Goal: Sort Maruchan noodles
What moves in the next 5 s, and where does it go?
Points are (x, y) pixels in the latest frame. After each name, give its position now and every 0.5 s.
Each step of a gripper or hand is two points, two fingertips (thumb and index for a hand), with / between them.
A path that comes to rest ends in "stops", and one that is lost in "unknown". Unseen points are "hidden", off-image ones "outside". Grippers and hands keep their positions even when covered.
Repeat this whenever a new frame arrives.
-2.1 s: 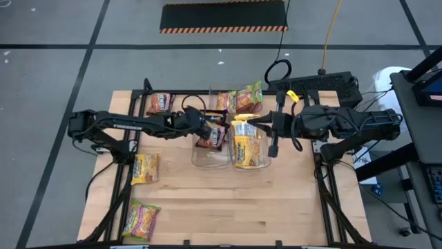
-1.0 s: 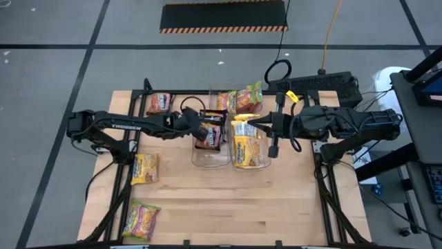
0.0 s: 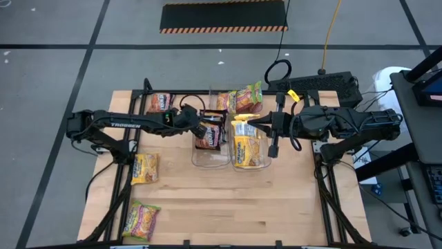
black and orange noodle packet: (209, 136) (209, 142) stops
robot's left gripper: (197, 118)/(199, 119) (196, 114)/(198, 115) (190, 108)/(192, 110) (175, 118)/(177, 120) (168, 127)/(169, 129) (152, 162)/(151, 164) (137, 182)/(137, 184) (142, 188)/(142, 190) (149, 189)/(149, 192) (152, 184)/(153, 187) (150, 180)/(151, 183)
robot's right gripper: (248, 122)/(248, 122) (248, 122)/(248, 122) (247, 122)/(247, 122) (235, 124)/(235, 124) (208, 128)/(208, 128) (200, 140)/(200, 140) (200, 141)/(200, 141) (209, 136)/(209, 136) (226, 131)/(226, 131) (232, 128)/(232, 128) (233, 126)/(233, 126)

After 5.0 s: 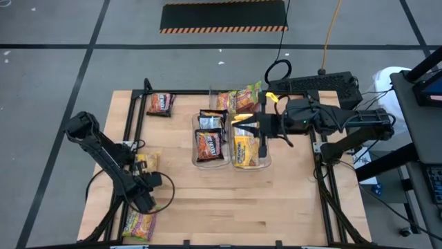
yellow noodle packet: (145, 168) (145, 168) (147, 168) (149, 169) (160, 169) (175, 164) (200, 154) (229, 146) (248, 146) stops
robot's left gripper: (150, 180)/(151, 183) (152, 181)/(152, 183) (152, 181)/(153, 183) (155, 181)/(155, 182) (169, 178)/(169, 178) (176, 166)/(176, 166) (195, 149)/(195, 149) (226, 137)/(226, 137) (246, 141)/(246, 141) (241, 155)/(241, 155) (245, 142)/(245, 142)
robot's right gripper: (233, 126)/(233, 126) (233, 126)/(233, 126) (233, 126)/(233, 126) (233, 126)/(233, 126) (233, 126)/(233, 126) (246, 111)/(246, 111) (261, 102)/(261, 102) (268, 96)/(268, 96) stops

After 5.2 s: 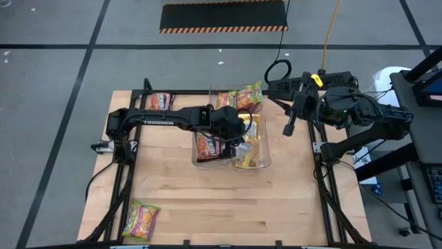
robot's left gripper: (244, 141)/(244, 141) (244, 149)/(244, 149) (244, 153)/(244, 153) (248, 144)/(248, 145) (247, 140)/(247, 141) (239, 137)/(239, 138) (221, 123)/(221, 124) (196, 123)/(196, 125) (190, 132)/(190, 133) stops
robot's right gripper: (269, 98)/(269, 98) (269, 98)/(269, 98) (269, 98)/(269, 98) (269, 98)/(269, 98) (269, 99)/(269, 99) (271, 108)/(271, 108) (264, 144)/(264, 143) (262, 167)/(261, 162) (261, 163)/(261, 158) (263, 161)/(263, 160) (252, 153)/(252, 153)

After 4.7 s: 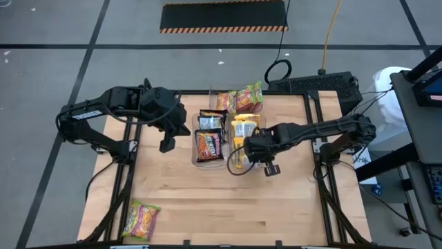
robot's left gripper: (190, 133)/(190, 134) (190, 133)/(190, 134) (190, 133)/(190, 134) (186, 135)/(186, 136) (169, 136)/(169, 137) (161, 157)/(161, 158) (147, 186)/(147, 187) (158, 201)/(158, 202) (154, 208)/(155, 209) (158, 219)/(159, 220) (157, 224)/(157, 224)
robot's right gripper: (260, 157)/(260, 157) (252, 152)/(252, 152) (250, 149)/(250, 149) (252, 142)/(251, 139) (254, 119)/(255, 114) (265, 110)/(266, 105) stops

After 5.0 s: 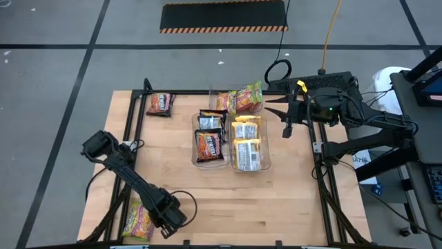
robot's left gripper: (157, 224)/(157, 224) (157, 221)/(158, 224) (156, 219)/(158, 223) (152, 209)/(155, 213) (150, 207)/(152, 211) (154, 206)/(156, 210) (150, 209)/(152, 213) (150, 205)/(153, 210) (149, 208)/(152, 212) (149, 208)/(152, 211) (153, 209)/(153, 209)

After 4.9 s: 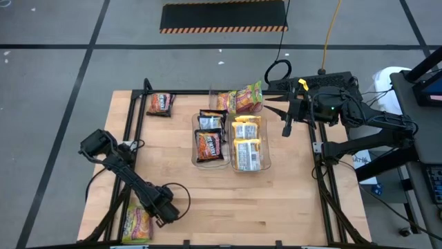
green and pink noodle packet: (137, 224) (147, 207) (156, 188) (159, 159) (164, 119) (182, 86) (202, 85) (214, 83) (219, 84) (220, 92) (220, 98)
human hand: outside outside outside outside outside outside outside (185, 248)/(189, 242) (191, 246)/(197, 238) (195, 244)/(198, 235) (198, 245)/(202, 236)
robot's left gripper: (151, 209)/(152, 209) (162, 198)/(162, 198) (155, 174)/(155, 174) (157, 150)/(157, 150) (161, 107)/(161, 107) (177, 71)/(177, 71) (200, 74)/(200, 74) (213, 71)/(213, 71) (222, 70)/(222, 70) (221, 81)/(221, 81) (220, 86)/(220, 86)
robot's right gripper: (264, 106)/(265, 101) (264, 106)/(265, 100) (264, 106)/(265, 101) (264, 106)/(265, 101) (264, 106)/(265, 101) (263, 106)/(265, 101) (253, 107)/(255, 102) (246, 104)/(248, 99) (247, 100)/(249, 95) stops

